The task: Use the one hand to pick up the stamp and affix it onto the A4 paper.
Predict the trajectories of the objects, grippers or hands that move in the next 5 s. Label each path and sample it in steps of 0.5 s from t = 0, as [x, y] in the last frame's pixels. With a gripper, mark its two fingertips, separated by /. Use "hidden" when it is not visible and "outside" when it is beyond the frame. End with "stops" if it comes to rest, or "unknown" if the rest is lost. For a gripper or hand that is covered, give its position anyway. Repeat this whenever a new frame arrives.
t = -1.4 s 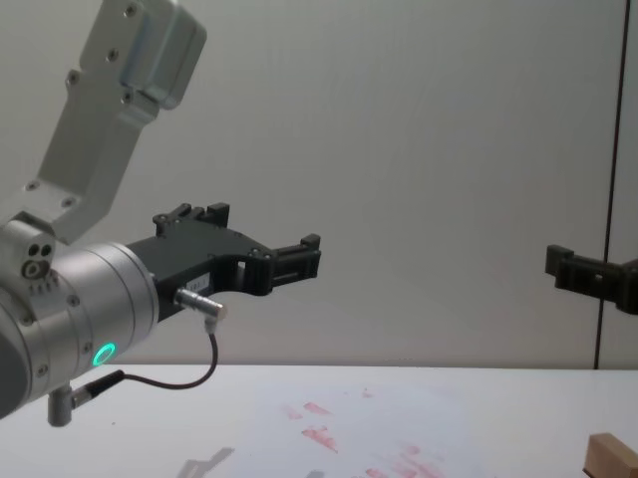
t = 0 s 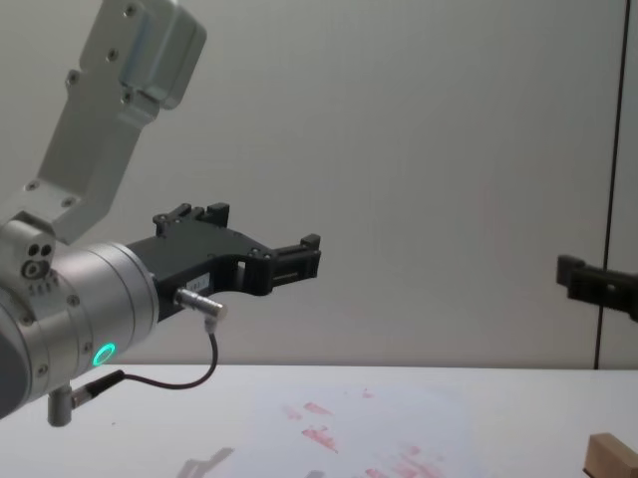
wooden block stamp: [614, 465] [614, 465] [614, 465] [614, 465] [614, 465] [614, 465] [609, 451] [605, 437] [600, 423] [517, 378] [443, 352]
right gripper: [565, 270]/[636, 259] [612, 345]/[636, 331] [596, 398]/[636, 380] [588, 445]/[636, 423] [574, 466]/[636, 443] [569, 476]/[636, 452] [575, 460]/[631, 441] [580, 443]/[625, 430] [586, 427]/[618, 418] [503, 380]/[534, 372] [430, 352]/[459, 344]

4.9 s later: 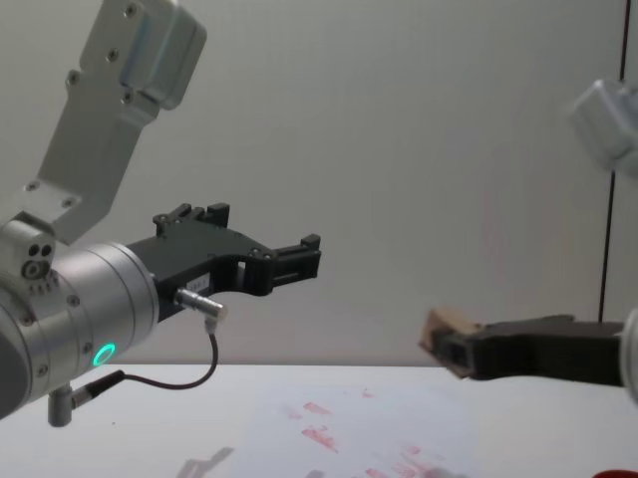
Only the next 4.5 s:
wooden block stamp: [451, 343] [413, 388] [376, 433] [339, 476] [347, 418] [430, 360] [538, 374] [619, 415] [624, 435] [623, 445]
right gripper: [437, 343]/[467, 335] [402, 388]/[430, 382] [367, 433]/[393, 430] [332, 476]/[357, 476] [337, 420]/[362, 413] [417, 360]/[444, 351] [525, 373]/[553, 366] [607, 416]/[636, 408] [610, 435]/[636, 427] [608, 445]/[636, 437]

